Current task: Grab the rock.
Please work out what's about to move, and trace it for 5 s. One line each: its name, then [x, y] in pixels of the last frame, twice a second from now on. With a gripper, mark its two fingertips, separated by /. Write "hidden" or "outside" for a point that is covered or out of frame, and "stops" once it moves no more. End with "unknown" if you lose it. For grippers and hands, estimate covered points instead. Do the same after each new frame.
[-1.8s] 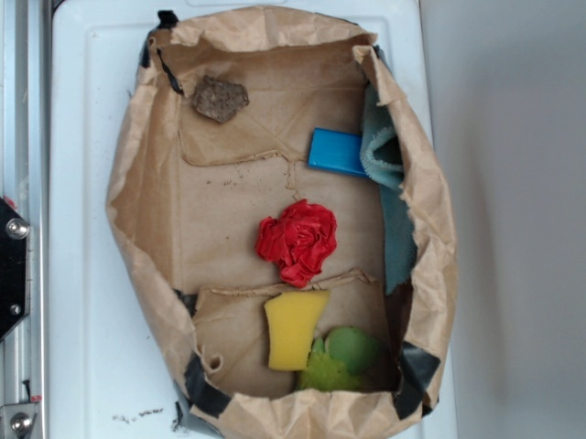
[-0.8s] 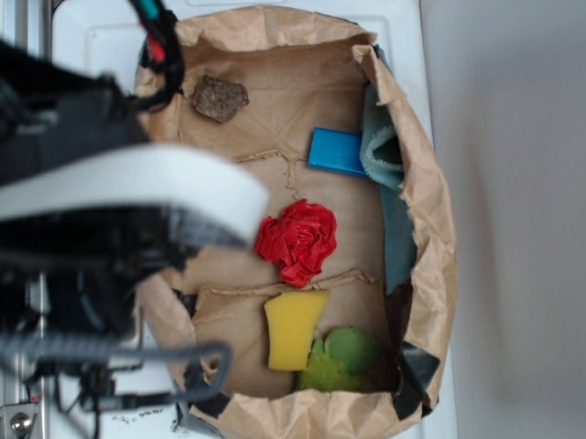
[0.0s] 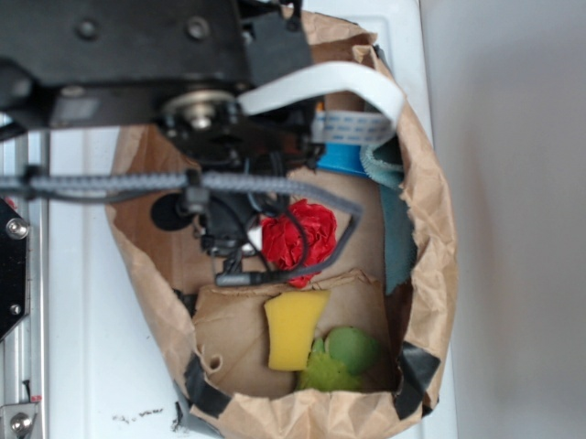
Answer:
robot's right gripper: [261, 111]/[259, 212] [269, 102]/[269, 203] [266, 102]/[261, 199] [269, 91]/[257, 176] [274, 88]/[261, 170] [271, 86]/[260, 168] [273, 80]/[262, 163] [269, 67]/[258, 149] [268, 53]/[257, 133] [235, 56]/[219, 139] [225, 83]/[212, 165]

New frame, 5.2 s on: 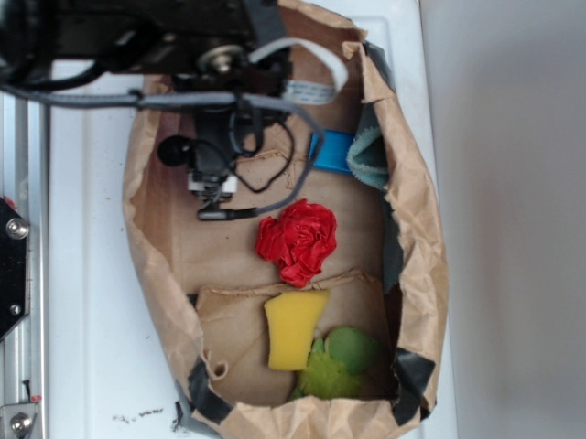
robot's right gripper: [244, 85]/[234, 167] [274, 72]/[266, 152] [279, 50]/[268, 128] [261, 50]/[246, 127] [250, 46]/[231, 125] [251, 29]/[235, 110] [260, 28]/[247, 107] [252, 43]/[234, 117] [237, 51]/[218, 123] [236, 68]/[226, 112] [238, 71]/[229, 109]

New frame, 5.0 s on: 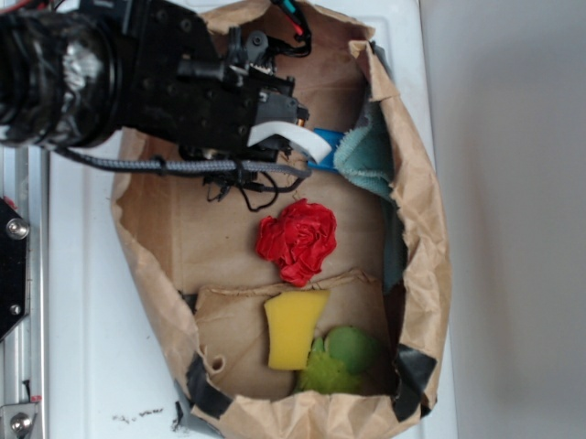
robot's right gripper: [238, 71]/[229, 109] [241, 77]/[233, 115] [263, 84]/[260, 110] [290, 81]/[288, 106] [287, 76]/[284, 108] [268, 58]/[258, 133] [266, 51]/[255, 135] [261, 69]/[249, 149] [256, 90]/[242, 166] [259, 104]/[248, 163] [260, 110]/[251, 162]

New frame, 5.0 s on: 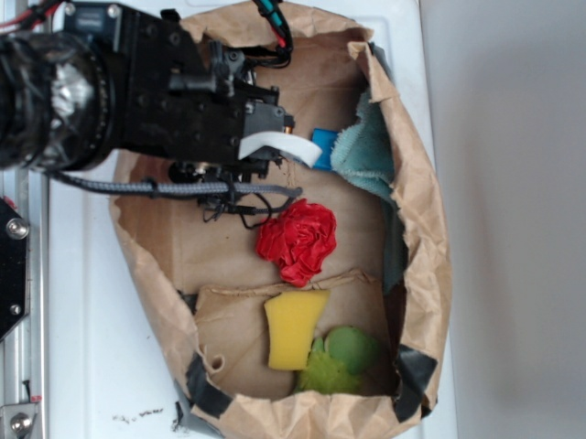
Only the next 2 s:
brown rock: hidden hidden [240, 115] [240, 123] [240, 139]
robot's right gripper: [260, 110]/[251, 162] [261, 98]/[253, 153] [277, 89]/[271, 154] [270, 99]/[271, 172] [276, 143]/[280, 221]

